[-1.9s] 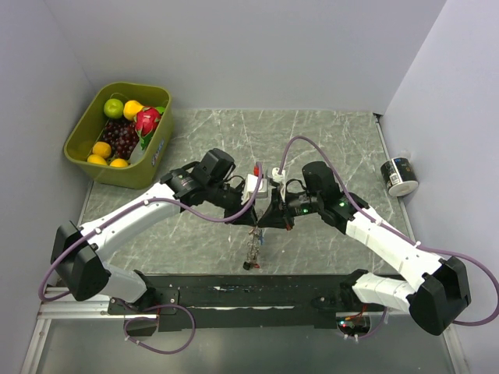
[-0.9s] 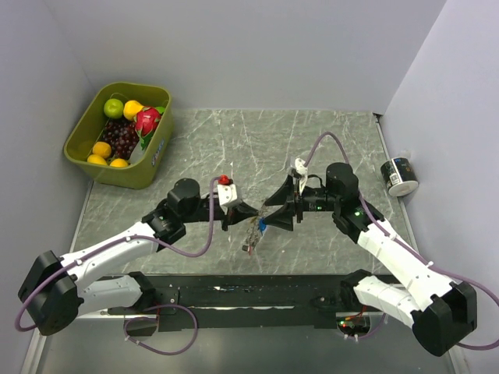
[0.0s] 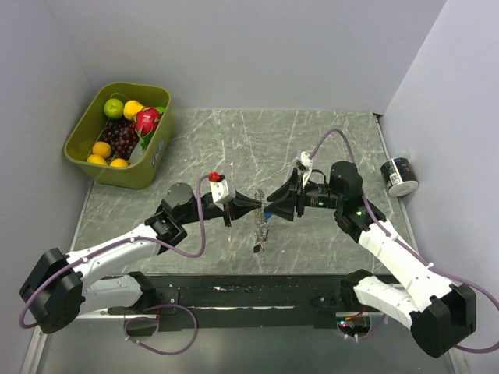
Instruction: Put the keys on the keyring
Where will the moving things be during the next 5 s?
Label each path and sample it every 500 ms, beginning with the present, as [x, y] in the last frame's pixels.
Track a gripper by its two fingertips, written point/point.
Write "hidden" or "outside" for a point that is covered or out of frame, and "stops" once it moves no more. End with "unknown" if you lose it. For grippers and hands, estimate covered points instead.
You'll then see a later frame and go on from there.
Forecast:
large metal keyring with keys: [261, 216] [260, 213] [258, 216] [259, 217] [262, 219] [263, 221] [263, 224] [263, 222] [266, 223] [263, 230] [262, 228]
robot's left gripper: [261, 204]/[261, 204] [261, 203]/[261, 203] [262, 202]/[262, 202] [264, 204]/[264, 204] [265, 208]/[265, 208] [266, 211]/[266, 211] [265, 210]/[265, 210] [264, 205]/[264, 210] [263, 196]/[264, 212] [263, 208]/[263, 217] [265, 212]/[265, 218]
robot's right gripper: [264, 208]/[267, 198] [266, 203]/[266, 203] [265, 204]/[265, 204] [267, 208]/[269, 200] [271, 216]/[271, 204] [268, 212]/[268, 206] [267, 211]/[267, 211] [266, 207]/[266, 207] [267, 211]/[267, 211] [267, 215]/[267, 215] [267, 215]/[267, 215]

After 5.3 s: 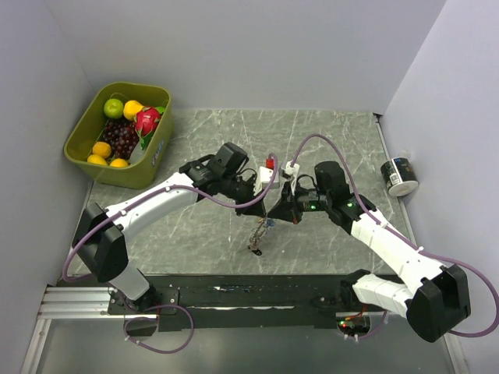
large metal keyring with keys: [260, 228] [263, 225] [264, 215] [263, 213] [261, 215] [260, 215] [260, 217] [258, 217] stops
robot's left gripper: [266, 216]/[266, 216] [266, 211]/[266, 211] [264, 205]/[264, 205] [263, 203]/[263, 203] [261, 202]/[261, 202] [260, 203]/[260, 203] [260, 203]/[260, 203] stops
robot's right gripper: [267, 215]/[267, 215] [268, 208]/[272, 198] [267, 212]/[272, 199] [268, 207]/[269, 205] [267, 208]/[267, 208] [265, 211]/[265, 211] [265, 212]/[266, 209] [268, 215]/[275, 194] [266, 212]/[275, 188] [263, 208]/[263, 197] [261, 208]/[261, 201]

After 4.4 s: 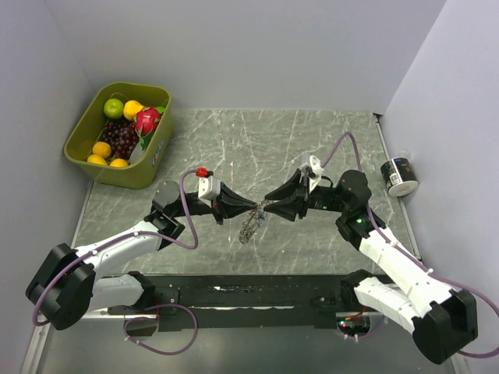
robot's left gripper: [256, 205]/[256, 205] [257, 205]/[257, 205] [258, 203]/[258, 203] [257, 186]/[259, 197] [254, 183]/[256, 201] [261, 202]/[262, 213] [259, 209]/[260, 213] [260, 211]/[260, 211] [256, 204]/[256, 204] stops
robot's right gripper: [264, 207]/[265, 196] [261, 208]/[261, 201] [259, 204]/[259, 204] [260, 202]/[260, 202] [260, 207]/[260, 207] [260, 210]/[260, 210] [260, 210]/[260, 210] [260, 210]/[261, 206] [262, 213]/[266, 199] [261, 211]/[265, 197] [266, 214]/[271, 196]

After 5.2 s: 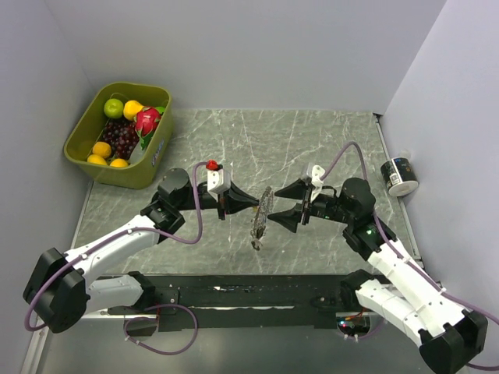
large metal keyring with keys: [262, 215] [261, 213] [257, 212] [257, 210] [257, 211] [256, 210] [255, 209] [259, 207] [272, 202] [302, 206] [281, 211]
robot's left gripper: [258, 202]/[258, 202] [258, 205]/[258, 205] [258, 200]/[258, 200] [259, 199]/[259, 199] [258, 199]/[258, 199] [258, 197]/[258, 197] [257, 195]/[257, 195] [256, 196]/[256, 196] [274, 188]/[274, 188] [303, 190]/[303, 190] [291, 209]/[291, 209]
robot's right gripper: [267, 215]/[274, 193] [264, 210]/[269, 196] [265, 207]/[265, 207] [265, 207]/[265, 207] [265, 209]/[265, 209] [262, 211]/[262, 211] [263, 214]/[268, 201] [264, 215]/[275, 193] [269, 212]/[283, 189] [279, 207]/[297, 185] [277, 207]/[295, 186]

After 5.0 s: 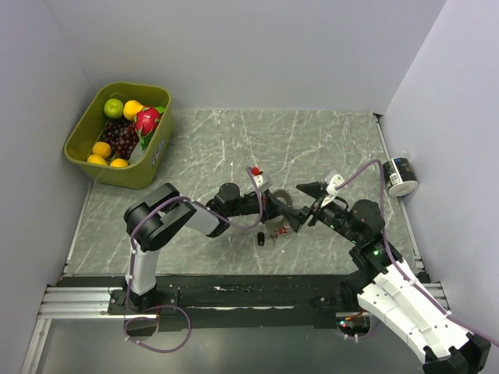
large metal keyring with keys: [279, 211] [297, 219] [311, 224] [300, 219] [297, 221] stops
robot's left gripper: [290, 210]/[290, 210] [299, 199]/[299, 199] [286, 220]/[286, 220] [279, 224]/[279, 224] [272, 207]/[281, 222] [266, 199]/[277, 215] [244, 178]/[258, 191] [219, 166]/[240, 177] [205, 165]/[229, 172] [193, 160]/[218, 161] [180, 163]/[206, 159]
robot's right gripper: [277, 207]/[295, 186] [277, 207]/[296, 186] [278, 207]/[296, 187] [277, 207]/[295, 187] [276, 207]/[294, 187] [275, 207]/[293, 187] [275, 207]/[292, 187] [274, 207]/[292, 188] [276, 199]/[296, 185] [295, 188]/[321, 184] [309, 186]/[336, 187]

